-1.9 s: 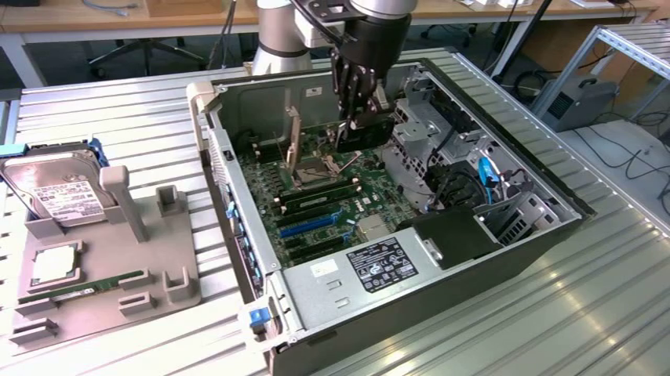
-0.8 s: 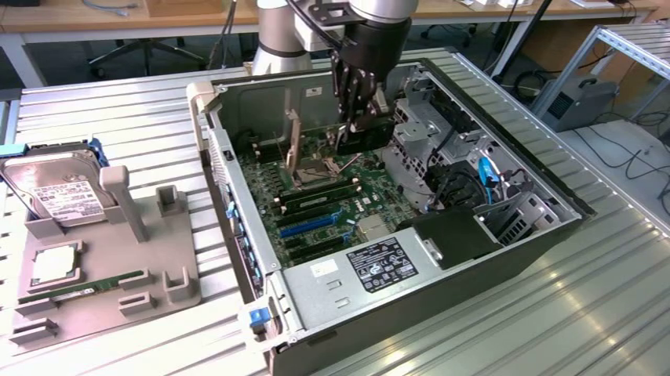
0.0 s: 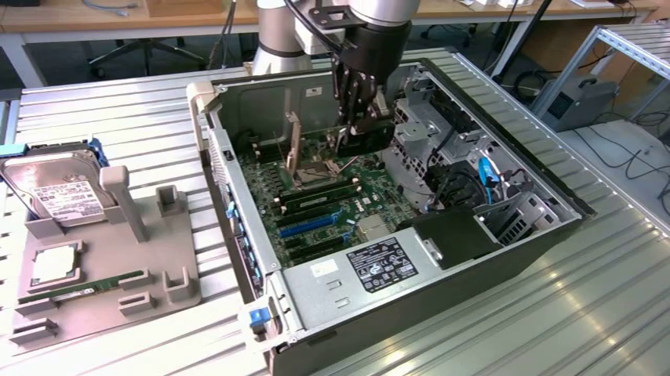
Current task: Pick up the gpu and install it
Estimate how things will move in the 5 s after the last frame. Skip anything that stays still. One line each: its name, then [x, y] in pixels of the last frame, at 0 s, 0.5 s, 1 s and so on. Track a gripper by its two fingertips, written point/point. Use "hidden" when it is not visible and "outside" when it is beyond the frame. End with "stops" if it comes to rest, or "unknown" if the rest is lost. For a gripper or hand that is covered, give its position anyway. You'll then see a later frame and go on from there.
graphics card with metal bracket: [341, 145] [342, 146] [343, 147] [344, 149] [345, 150] [346, 151] [347, 153] [348, 154] stops
gripper: [345, 132]/[350, 140] [346, 134]/[351, 142] [347, 135]/[352, 143] [348, 137]/[353, 145] [349, 138]/[354, 146] [349, 139]/[355, 147] [350, 140]/[355, 148] stops

